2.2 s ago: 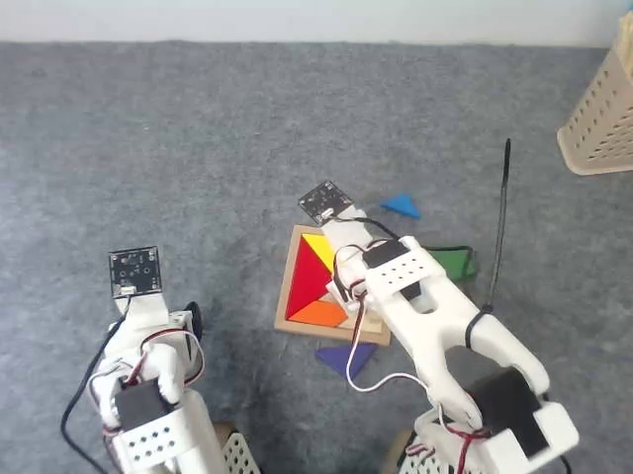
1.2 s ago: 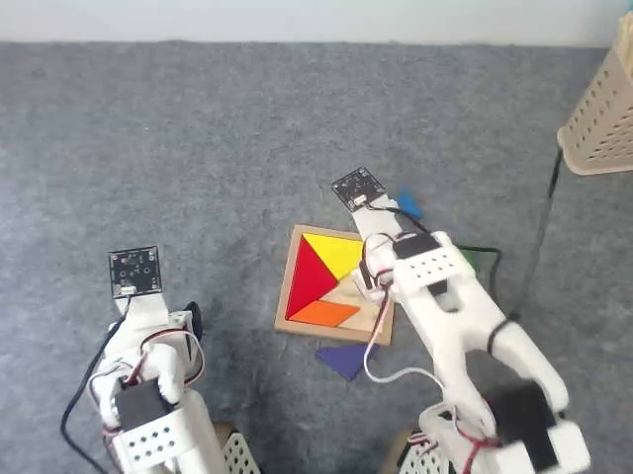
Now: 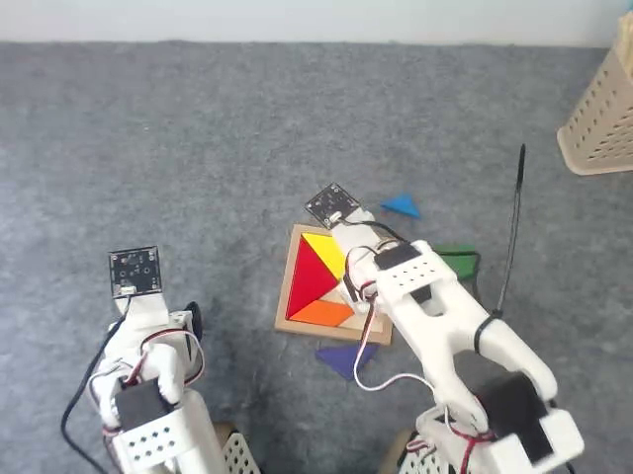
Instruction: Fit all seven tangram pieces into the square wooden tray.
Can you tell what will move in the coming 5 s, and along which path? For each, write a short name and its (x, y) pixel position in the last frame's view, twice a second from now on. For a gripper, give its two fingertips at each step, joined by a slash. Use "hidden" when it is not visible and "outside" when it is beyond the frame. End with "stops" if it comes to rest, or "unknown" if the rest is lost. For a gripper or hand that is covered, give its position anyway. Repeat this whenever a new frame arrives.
right gripper: (374, 303)/(363, 288) (374, 303)/(361, 290) (377, 302)/(357, 296) (368, 288)/(352, 277) (425, 267)/(417, 248) (458, 260)/(453, 238) (436, 271)/(429, 250) (385, 297)/(372, 280) (381, 306)/(368, 290) (368, 303)/(351, 294) (353, 303)/(336, 297)

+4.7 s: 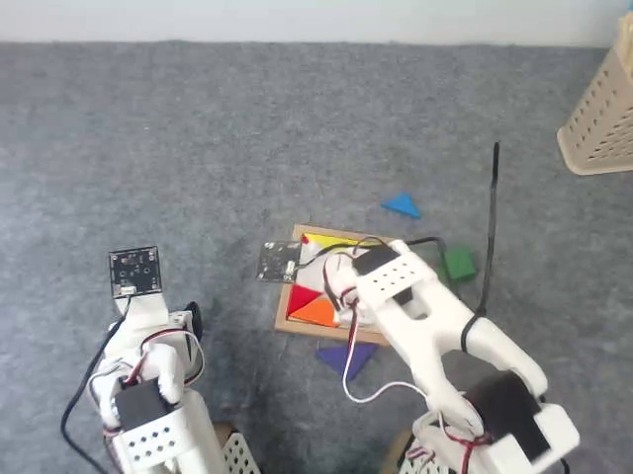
right gripper: (360, 303)/(341, 297) (349, 304)/(332, 296) (338, 304)/(323, 295) (355, 298)/(342, 285) (347, 303)/(335, 290) (338, 303)/(326, 292) (334, 311)/(322, 301) (348, 320)/(336, 309) (376, 300)/(365, 287) (409, 279)/(399, 262) (441, 273)/(431, 241)

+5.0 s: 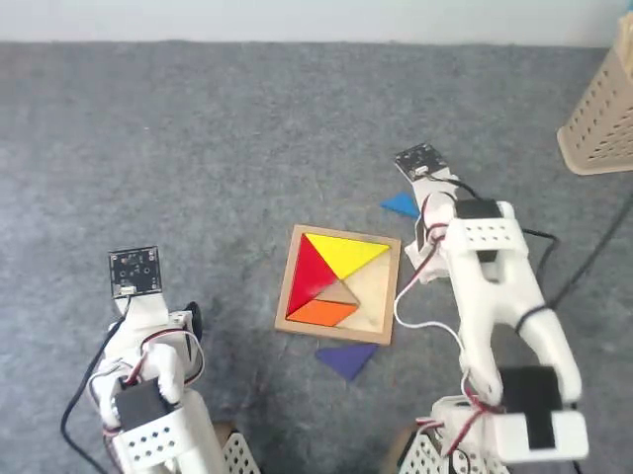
green square: hidden (455, 264) (455, 264) (455, 263) (420, 263) hidden hidden hidden (359, 290) stops
right gripper: (441, 273)/(431, 241) (447, 275)/(436, 241) (456, 272)/(448, 240) (457, 274)/(449, 246) (426, 276)/(414, 250) (373, 288)/(355, 265) (370, 298)/(352, 275) (370, 299)/(352, 276) (370, 299)/(350, 273) (386, 270)/(369, 242) (399, 233)/(387, 204)

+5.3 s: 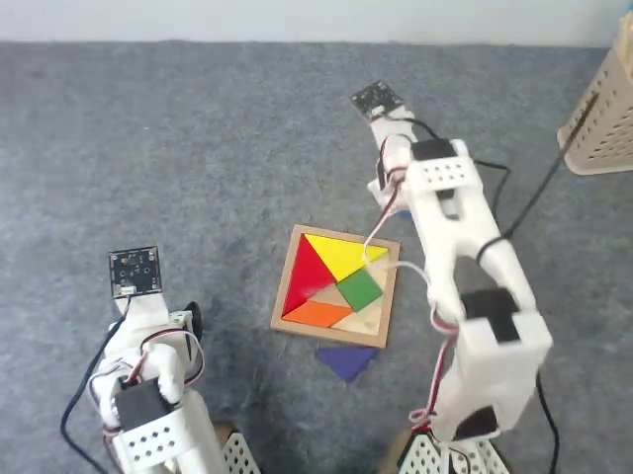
small blue triangle: (402, 205) (402, 209) (403, 217) (405, 220) (404, 220) (414, 216) (422, 214) (422, 220) (422, 227) (423, 234) (426, 245)
right gripper: (401, 210)/(391, 182) (398, 209)/(400, 181) (393, 209)/(409, 182) (392, 212)/(413, 188) (392, 219)/(415, 198) (413, 213)/(437, 193) (428, 210)/(452, 189) (420, 217)/(441, 193) (413, 224)/(429, 196) (409, 232)/(419, 201) (420, 243)/(409, 213)

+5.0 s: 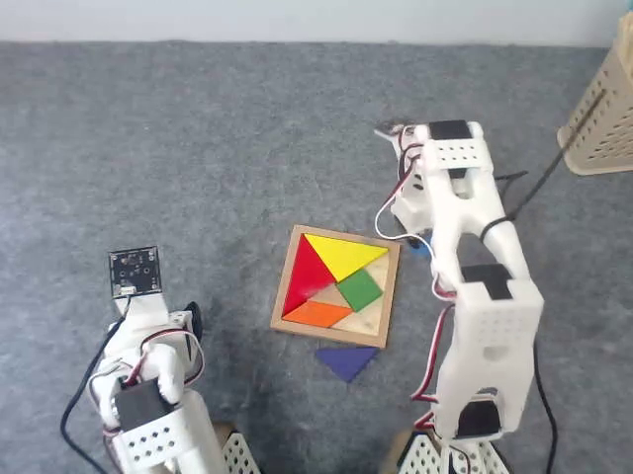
small blue triangle: (426, 245) hidden hidden (427, 250) hidden hidden (373, 258) (382, 261) (392, 264) stops
right gripper: (420, 243)/(409, 213) (436, 253)/(417, 225) (443, 260)/(420, 234) (438, 260)/(418, 238) (435, 260)/(419, 244) (424, 264)/(409, 248) (383, 264)/(376, 245) (383, 266)/(381, 246) (391, 269)/(392, 248) (391, 270)/(392, 250) (388, 272)/(388, 251)

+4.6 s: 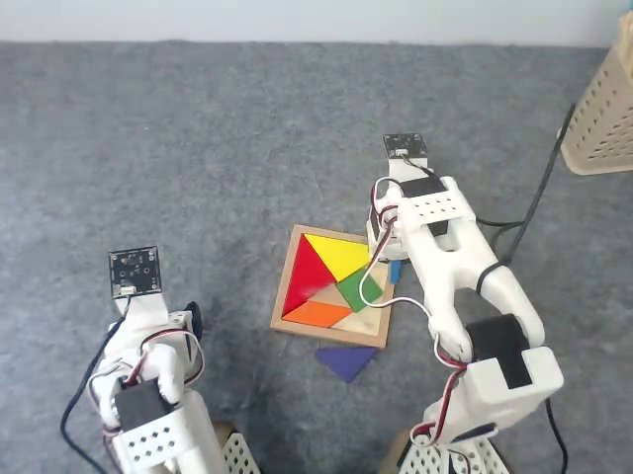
small tan triangle: (329, 296) (329, 296) (329, 296) (329, 296) (329, 296) (330, 296) (331, 296) (331, 296) (331, 296) (328, 299) (337, 275)
green square: (359, 289) (359, 289) (359, 289) (359, 289) (359, 289) (359, 289) (359, 289) (359, 289) (359, 289) (353, 286) (361, 262)
small blue triangle: (393, 266) (390, 267) (378, 269) (376, 271) (378, 273) hidden hidden (378, 273) (378, 273) (369, 265) hidden
square wooden tray: (337, 286) (337, 286) (337, 286) (337, 286) (337, 286) (338, 286) (338, 286) (338, 286) (338, 286) (331, 287) (340, 264)
right gripper: (391, 271)/(392, 250) (388, 273)/(387, 252) (379, 275)/(376, 253) (374, 272)/(371, 249) (377, 274)/(373, 254) (378, 289)/(373, 272) (377, 307)/(372, 293) (383, 307)/(378, 294) (385, 309)/(380, 296) (383, 305)/(379, 293) (387, 281)/(385, 268)

